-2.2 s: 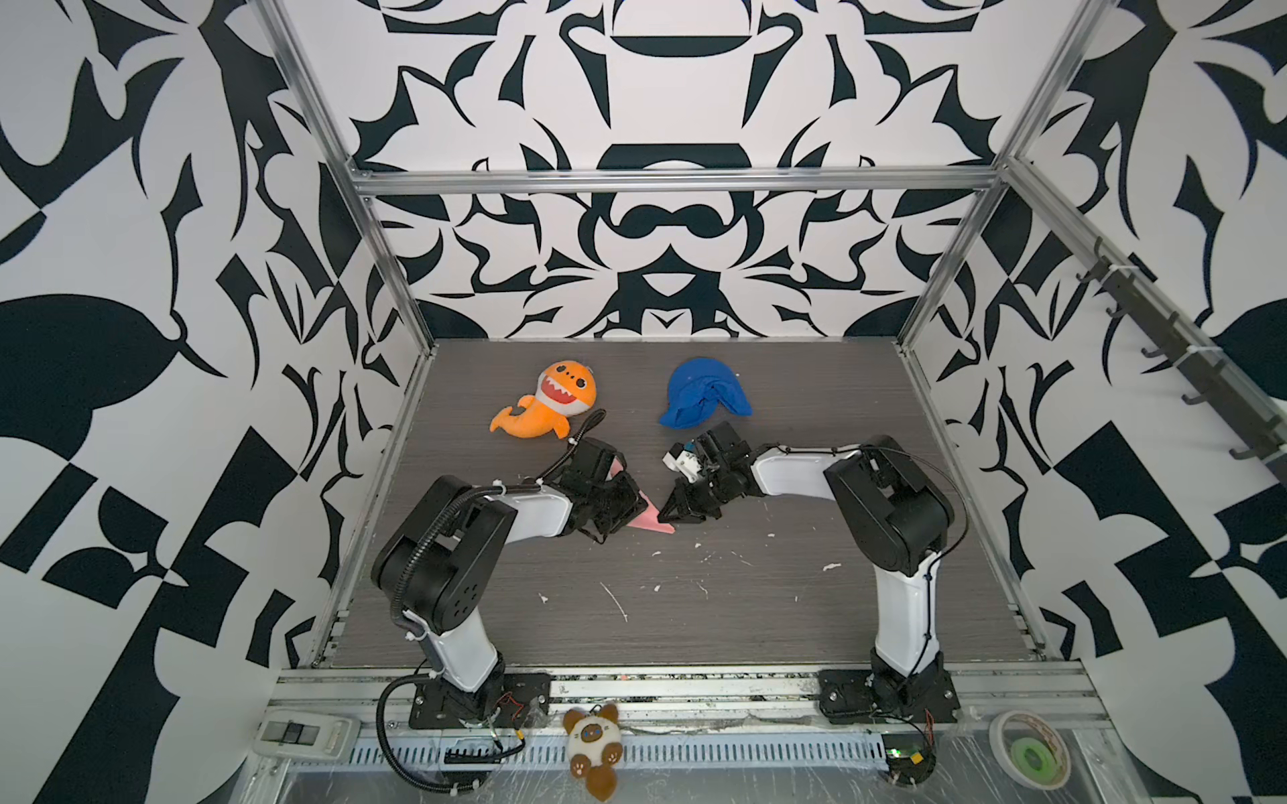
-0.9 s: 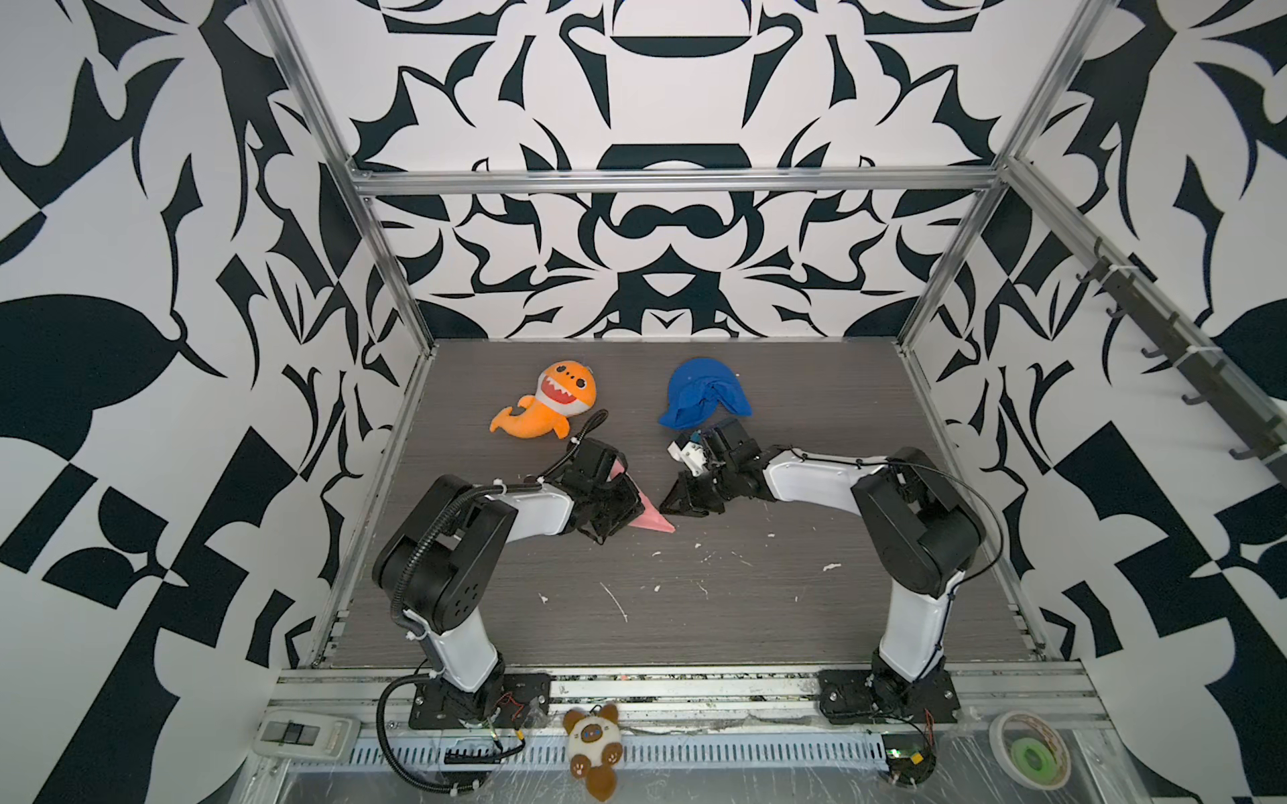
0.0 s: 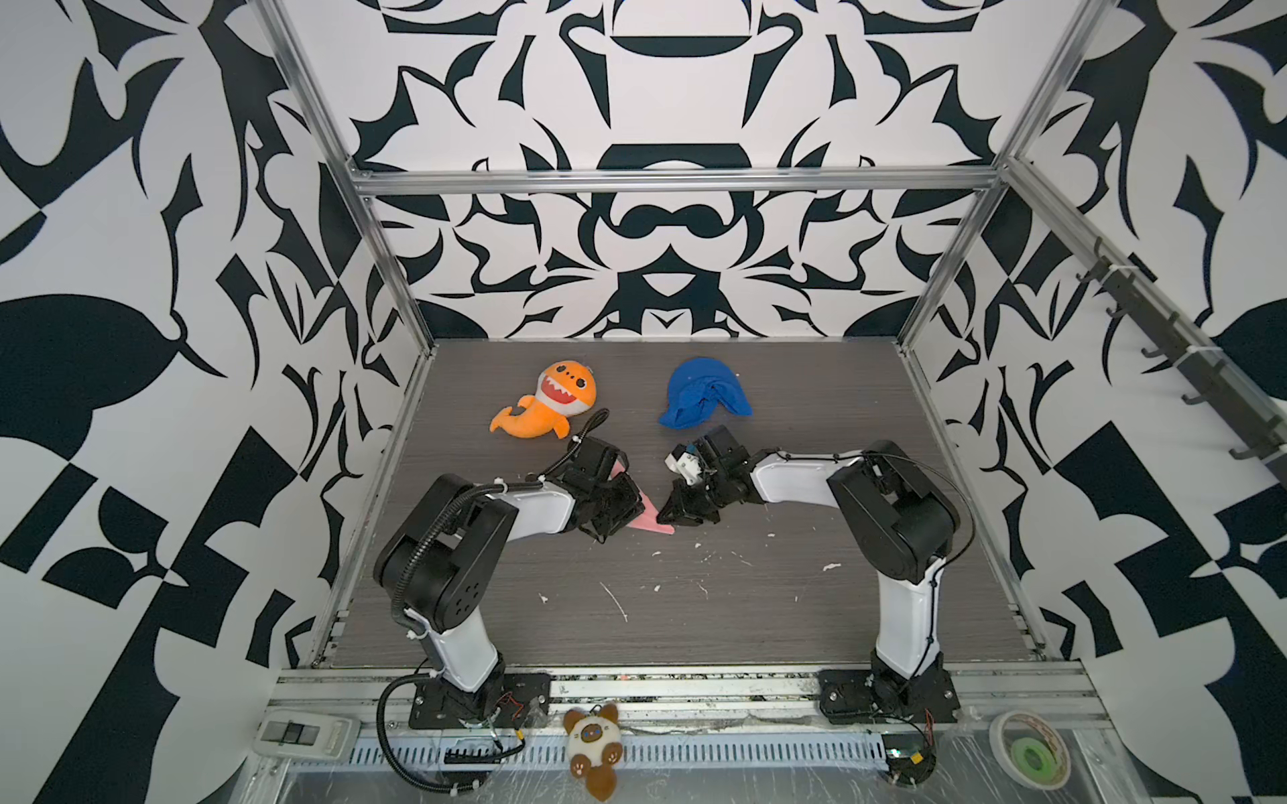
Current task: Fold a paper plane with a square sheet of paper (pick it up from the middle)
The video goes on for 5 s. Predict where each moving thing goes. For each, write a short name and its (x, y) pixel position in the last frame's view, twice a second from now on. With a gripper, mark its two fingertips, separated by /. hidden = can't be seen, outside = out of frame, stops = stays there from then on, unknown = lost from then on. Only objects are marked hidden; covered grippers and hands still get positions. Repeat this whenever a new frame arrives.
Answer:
robot's left gripper: (641, 508)/(642, 507) (641, 509)/(642, 508) (641, 509)/(642, 507) (641, 509)/(642, 507) (641, 509)/(642, 508) (641, 508)/(642, 508) (641, 509)/(642, 508) (637, 507)/(639, 505) (621, 499)/(626, 497) (613, 496)/(618, 494) (592, 488)/(596, 485)
robot's right gripper: (658, 522)/(658, 522) (665, 531)/(665, 531) (672, 527)/(672, 527) (657, 512)/(657, 512) (663, 523)/(663, 523) (682, 540)/(682, 540) (657, 511)/(657, 511) (660, 519)/(660, 519) stops

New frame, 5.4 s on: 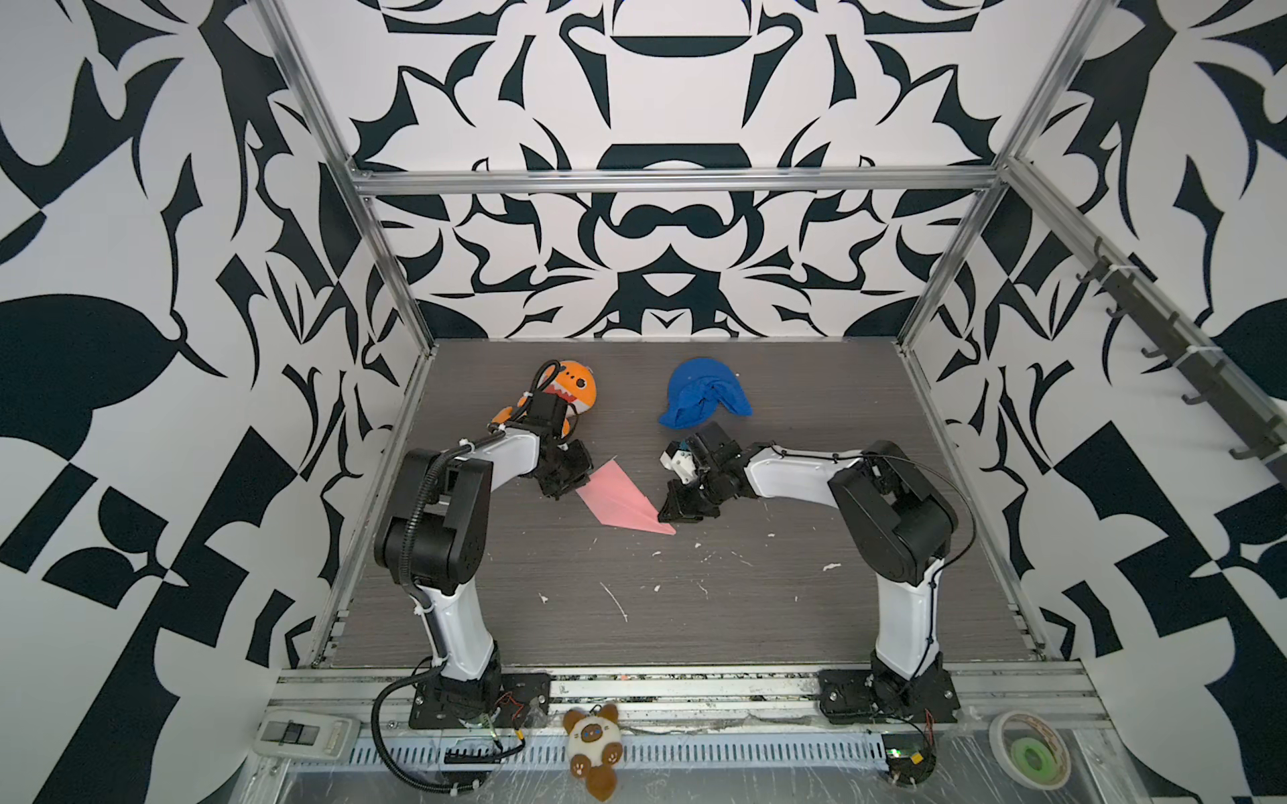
robot's left gripper: (582, 482)/(586, 479) (564, 471)/(569, 468) (621, 498)/(625, 498) (624, 503)/(627, 504) (610, 496)/(613, 497) (587, 487)/(591, 488) (565, 473)/(572, 474) (620, 494)/(625, 494) stops

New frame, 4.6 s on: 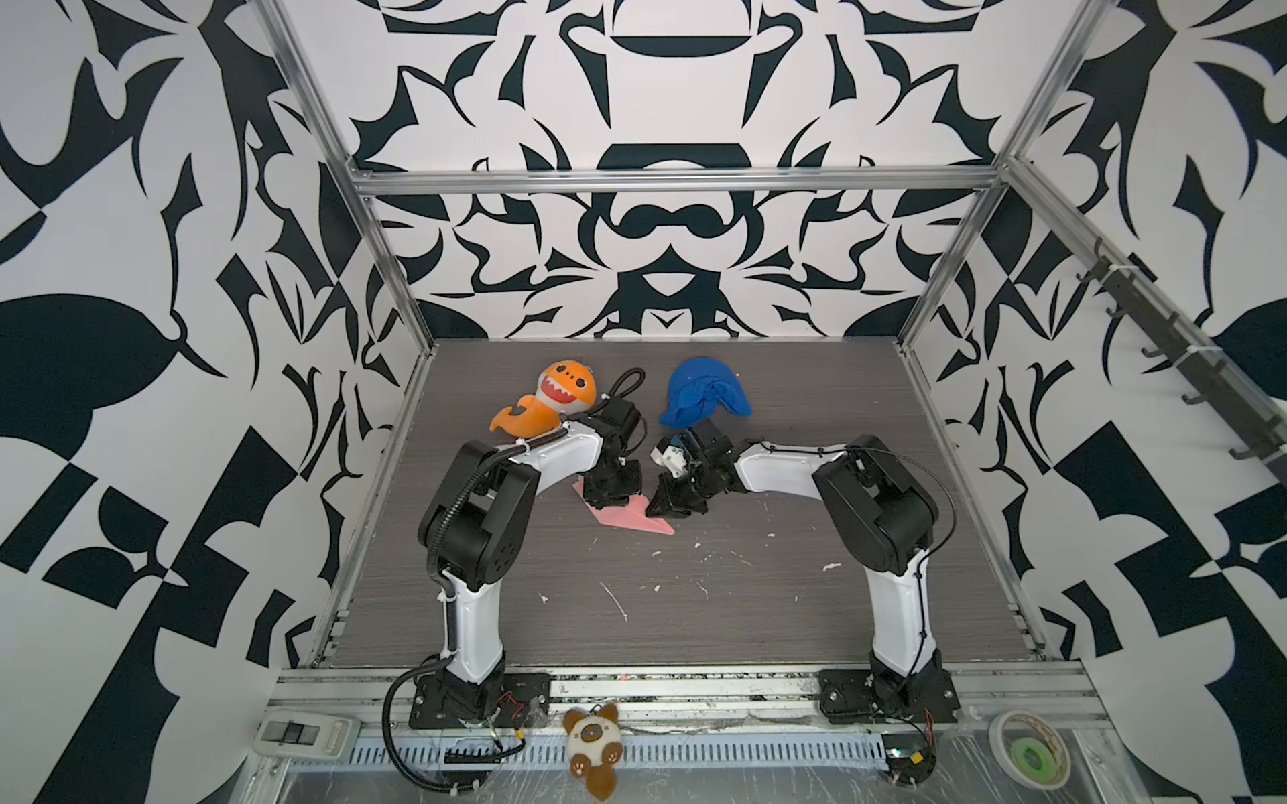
robot's left gripper: (624, 503)/(625, 502) (624, 503)/(625, 502) (625, 496)/(630, 496) (606, 486)/(633, 471) (606, 488)/(630, 465) (609, 495)/(630, 472) (620, 492)/(638, 474) (624, 481)/(640, 464) (633, 477)/(645, 461) stops
robot's right gripper: (647, 515)/(647, 515) (662, 526)/(662, 526) (685, 532)/(685, 532) (675, 501)/(686, 499) (650, 492)/(661, 488) (651, 498)/(653, 498) (650, 488)/(651, 488) (650, 485)/(650, 485) (650, 483)/(650, 483) (654, 491)/(655, 491) (654, 492)/(656, 492)

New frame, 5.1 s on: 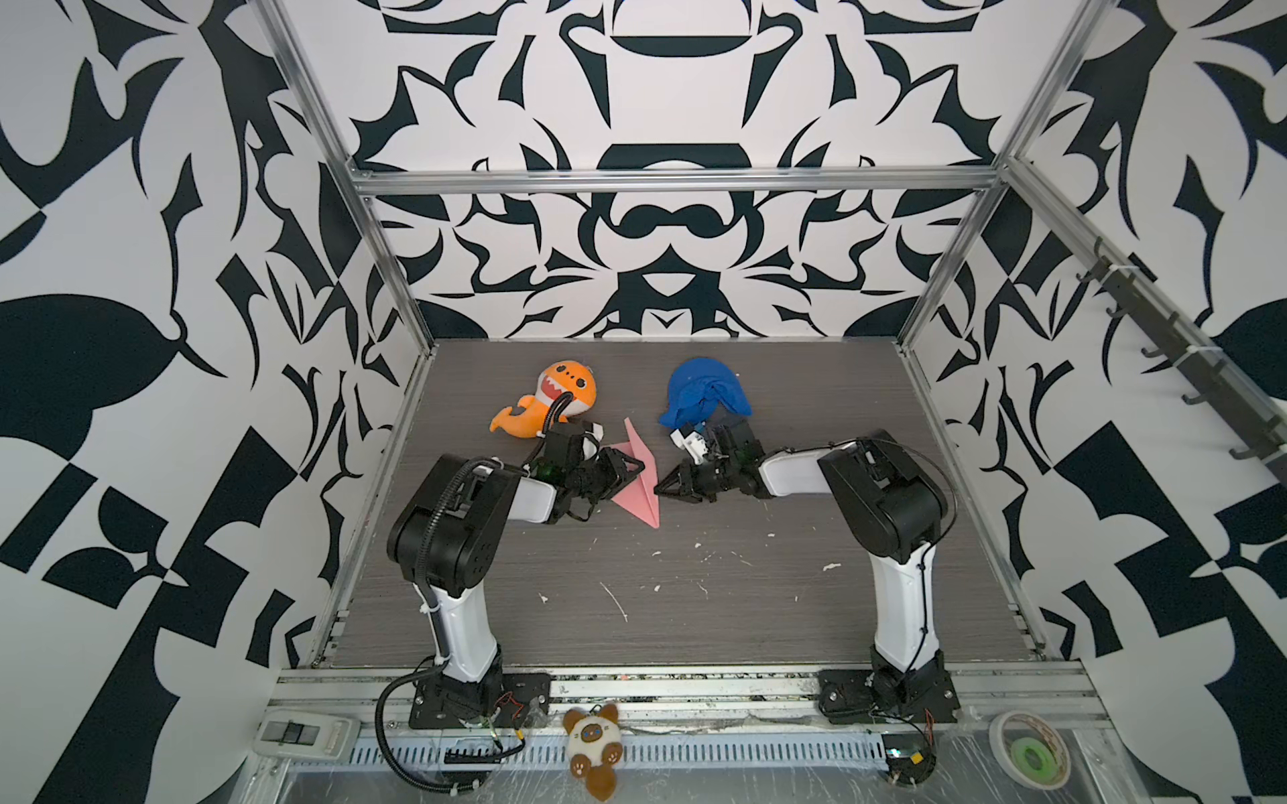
pink folded paper: (633, 476) (630, 478) (604, 478) (572, 485) (567, 500) (575, 509) (593, 507) (601, 505) (608, 505) (623, 506) (632, 499)
robot's left gripper: (635, 473)/(643, 465) (636, 470)/(641, 466) (622, 462)/(622, 462) (579, 453)/(580, 453) (575, 479)/(576, 480) (598, 494)/(603, 496) (609, 495)/(619, 497) (616, 495)/(627, 497) (644, 495)/(661, 496) (668, 478)/(689, 475) (619, 514)/(642, 511)
robot's right gripper: (654, 492)/(656, 492) (653, 489)/(657, 491) (689, 465)/(700, 467) (739, 446)/(755, 449) (749, 450)/(764, 453) (747, 457)/(761, 460) (746, 457)/(760, 461) (745, 458)/(758, 461) (742, 460)/(754, 464) (741, 459)/(754, 464) (724, 470)/(737, 474)

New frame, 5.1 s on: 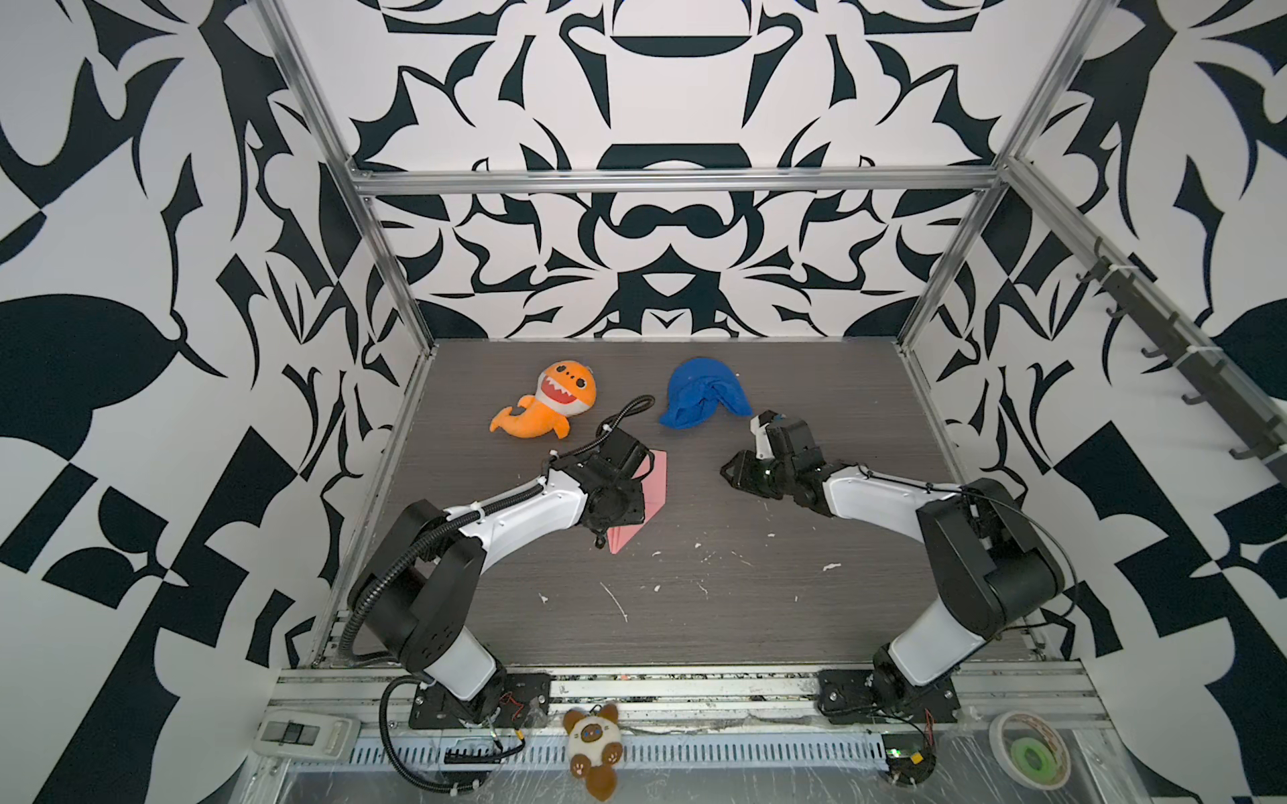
pink folded paper: (633, 496) (633, 497) (624, 500) (625, 494) (627, 490) (653, 480) (702, 476) stops
robot's left gripper: (615, 513)/(638, 510) (606, 516)/(623, 514) (604, 518)/(613, 516) (607, 514)/(613, 513) (607, 514)/(613, 513) (602, 497)/(634, 490) (644, 484)/(689, 493) (677, 483)/(710, 513) (685, 490)/(701, 508) stops
robot's right gripper: (722, 470)/(735, 474) (720, 469)/(732, 473) (700, 472)/(711, 476) (649, 500)/(657, 504) (639, 493)/(642, 495) (670, 488)/(670, 488) (716, 490)/(716, 490) stops

